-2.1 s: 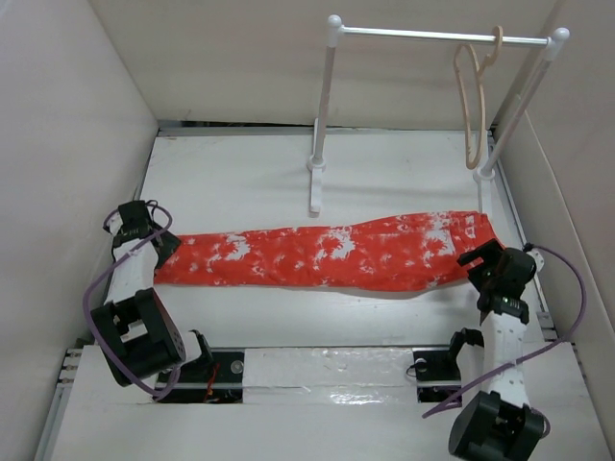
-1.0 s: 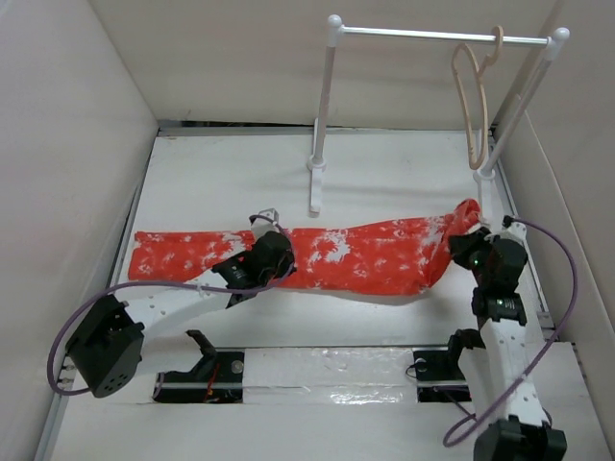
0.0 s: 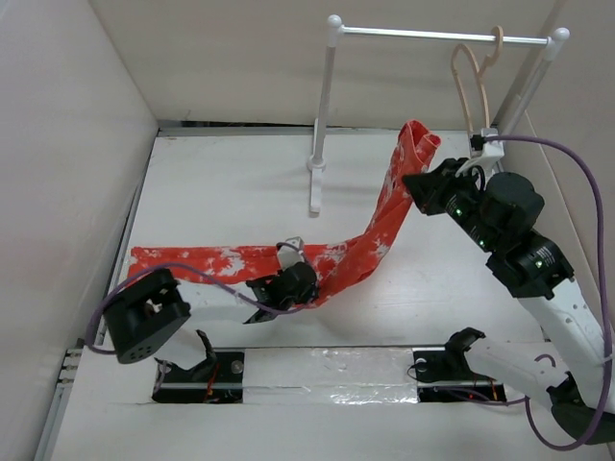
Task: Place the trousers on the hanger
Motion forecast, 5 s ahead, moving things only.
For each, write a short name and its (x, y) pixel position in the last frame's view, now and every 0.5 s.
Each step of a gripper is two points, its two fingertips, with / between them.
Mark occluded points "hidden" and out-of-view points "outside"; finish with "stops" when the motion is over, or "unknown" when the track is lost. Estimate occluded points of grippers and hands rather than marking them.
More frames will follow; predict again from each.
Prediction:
red and white trousers: (322, 248) (364, 240) (334, 246) (283, 273) stops
robot's left gripper: (315, 286)/(318, 286) (390, 276)/(393, 276) (241, 187)/(251, 181) (176, 209)/(193, 200) (244, 237)/(255, 233) (338, 234)/(354, 235) (367, 230)/(384, 237) (375, 235)/(378, 237) stops
robot's right gripper: (407, 174)/(407, 174) (394, 157)/(394, 157) (331, 165)/(331, 165) (194, 297)/(214, 275) (317, 241)/(317, 241) (370, 281)/(373, 281) (378, 286)/(385, 286) (378, 292)/(382, 292) (379, 292)/(385, 292) (384, 290)/(384, 290) (375, 290)/(383, 289)

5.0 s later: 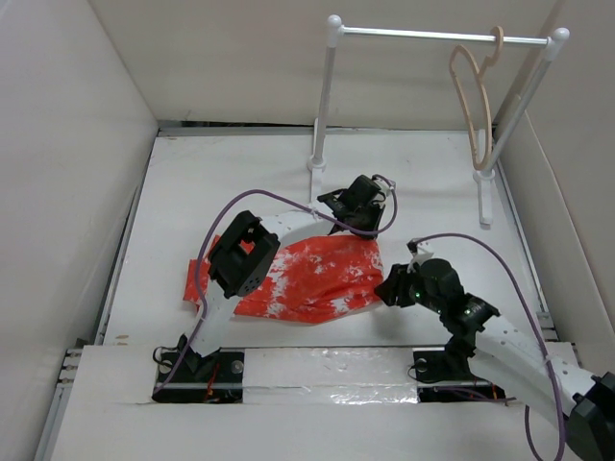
robot's left gripper: (375, 236)/(378, 237) (375, 236)/(378, 238) (375, 236)/(377, 237) (370, 234)/(372, 234) (367, 228)/(370, 228) (370, 231)/(373, 232) (370, 231)/(373, 232) (370, 231)/(373, 232) (361, 224)/(371, 227) (326, 203)/(341, 204) (342, 275)/(354, 277)
robot's right gripper: (373, 290)/(383, 289) (366, 292)/(376, 289) (374, 286)/(374, 286) (374, 297)/(374, 297) (378, 311)/(384, 310) (360, 294)/(372, 292) (359, 289)/(372, 287) (368, 284)/(368, 284) (373, 284)/(378, 283) (344, 257)/(344, 257) (366, 263)/(366, 263)

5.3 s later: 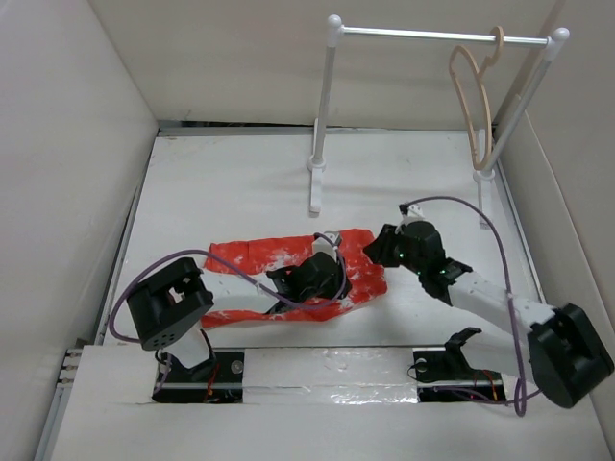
beige hanger: (474, 99) (474, 99) (475, 100) (482, 87) (450, 135) (412, 199) (395, 218) (388, 222) (394, 239) (390, 257) (381, 264)
robot's left gripper: (342, 284)/(351, 285) (350, 242)/(353, 242) (314, 246)/(326, 251) (312, 245)/(334, 255) (314, 240)/(336, 250) (367, 195)/(391, 202) (392, 194)/(416, 203) (406, 180)/(412, 182) (380, 198)/(384, 198) (367, 239)/(370, 239) (352, 236)/(355, 235)
robot's right gripper: (364, 248)/(370, 248) (468, 114)/(484, 118) (470, 127)/(486, 132) (476, 122)/(476, 122) (457, 168)/(457, 168) (403, 249)/(403, 249) (399, 250)/(399, 250) (394, 254)/(394, 254) (390, 254)/(408, 254) (396, 249)/(398, 249) (376, 260)/(387, 259)

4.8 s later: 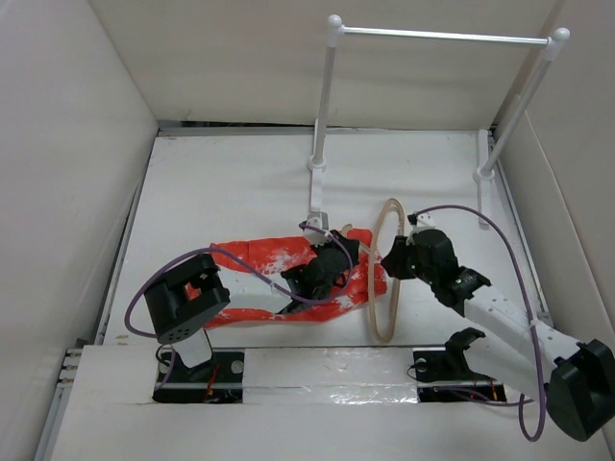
red and white trousers: (290, 277) (298, 272) (319, 262) (320, 263) (332, 262) (347, 256) (350, 252) (351, 249) (344, 250) (341, 246) (348, 241)
beige hanger: (383, 267) (378, 260) (373, 255) (380, 269) (380, 269) (356, 269) (345, 265) (337, 259) (332, 250) (331, 243) (336, 238)
robot's left gripper: (355, 240)/(358, 239) (347, 234)/(350, 233) (331, 234)/(334, 233) (349, 249)/(352, 249) (348, 250)/(351, 250) (325, 251)/(329, 251) (315, 242)/(319, 243) (313, 234)/(317, 234) (329, 219)/(333, 220) (330, 210)/(334, 211) (334, 206)/(338, 207)
robot's right gripper: (382, 261)/(387, 261) (372, 259)/(372, 259) (402, 239)/(402, 239) (401, 246)/(401, 246) (417, 244)/(417, 244) (433, 237)/(433, 237) (437, 235)/(437, 235) (438, 234)/(438, 234) (429, 218)/(448, 224) (345, 248)/(358, 244) (315, 257)/(324, 257)

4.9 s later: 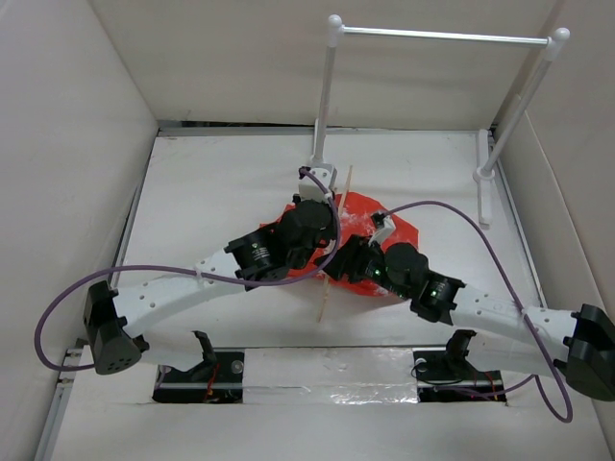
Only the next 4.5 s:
red and white trousers: (347, 242) (349, 237) (351, 229) (365, 208) (429, 149) (414, 133) (441, 136) (432, 135) (427, 132) (435, 131)
beige hanger: (334, 240) (340, 232) (348, 220) (371, 186) (425, 112) (426, 101) (445, 100) (446, 101) (452, 100) (459, 98)
robot's left gripper: (333, 207)/(338, 208) (337, 193)/(341, 193) (324, 152)/(354, 154) (272, 148)/(300, 148) (271, 216)/(291, 217) (270, 226)/(289, 228) (271, 227)/(291, 229) (273, 228)/(292, 230) (271, 228)/(293, 230) (265, 222)/(287, 226)
robot's right gripper: (315, 259)/(326, 258) (314, 253)/(317, 253) (319, 244)/(321, 245) (351, 200)/(351, 201) (399, 125)/(398, 128) (410, 101)/(409, 104) (429, 97)/(429, 100) (434, 98)/(433, 106) (459, 98)/(467, 115) (450, 176)/(470, 177)

